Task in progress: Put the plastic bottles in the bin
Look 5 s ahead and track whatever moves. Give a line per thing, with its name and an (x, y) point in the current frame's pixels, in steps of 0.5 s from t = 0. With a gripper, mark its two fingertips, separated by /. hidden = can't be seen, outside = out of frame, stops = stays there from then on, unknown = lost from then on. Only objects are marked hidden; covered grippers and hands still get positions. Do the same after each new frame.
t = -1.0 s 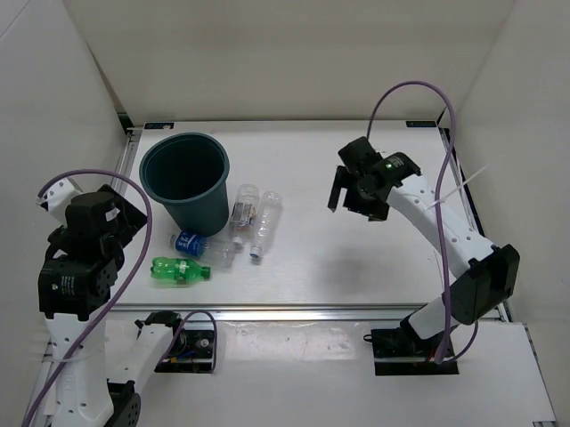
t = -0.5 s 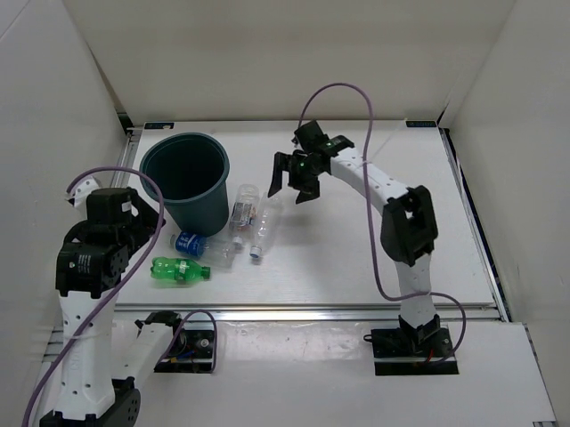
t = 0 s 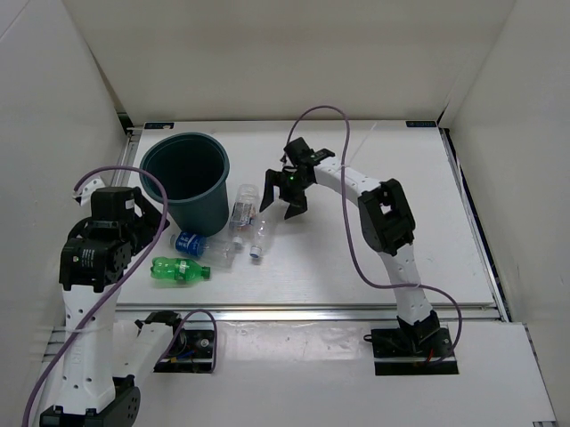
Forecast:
clear unlabeled bottle: (265, 225) (286, 228) (221, 143) (174, 181) (200, 180) (203, 180) stops
clear bottle with white and dark label: (243, 214) (243, 214) (243, 214) (243, 214) (243, 214) (243, 215) (242, 215) (250, 226) (262, 170) (187, 143) (171, 179)
robot's left gripper: (130, 244)/(159, 221) (127, 249)/(157, 225) (131, 270)/(156, 242) (133, 267)/(162, 243) (131, 273)/(156, 246) (135, 277)/(160, 250) (136, 276)/(160, 250) (138, 280)/(163, 253) (138, 284)/(159, 255) (145, 279)/(167, 252) (157, 290)/(174, 262)
robot's right gripper: (261, 211)/(284, 218) (279, 217)/(294, 224) (220, 114)/(235, 113) (191, 149)/(218, 143) (266, 158)/(290, 167) (250, 199)/(269, 212) (241, 191)/(255, 204) (245, 203)/(255, 211) (281, 159)/(294, 166) (184, 124)/(203, 117) (234, 141)/(267, 132)

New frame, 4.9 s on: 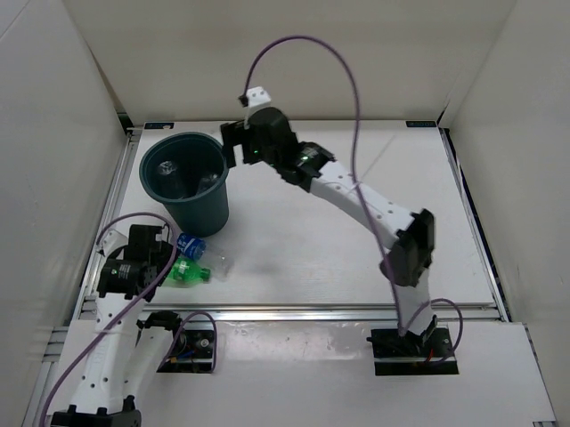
green bottle: (180, 270) (180, 270) (166, 258) (159, 228) (169, 168) (181, 187) stops
clear bottle with blue label: (201, 253) (201, 253) (201, 253) (201, 253) (201, 253) (201, 253) (201, 253) (199, 254) (183, 240) (135, 190) (173, 162)
robot's left gripper: (153, 285)/(171, 257) (167, 291)/(179, 262) (166, 285)/(171, 267) (118, 224)/(123, 201) (142, 162)/(163, 136) (151, 242)/(163, 213) (196, 266)/(207, 241) (198, 266)/(208, 242) (196, 264)/(199, 249) (139, 207)/(144, 190) (154, 170)/(174, 144)
robot's right gripper: (224, 149)/(255, 139) (264, 137)/(297, 129) (284, 143)/(317, 137) (285, 150)/(317, 146) (282, 154)/(313, 149) (289, 158)/(319, 154) (293, 161)/(323, 158) (299, 166)/(329, 162) (298, 170)/(328, 166) (296, 174)/(325, 170) (294, 170)/(323, 167)

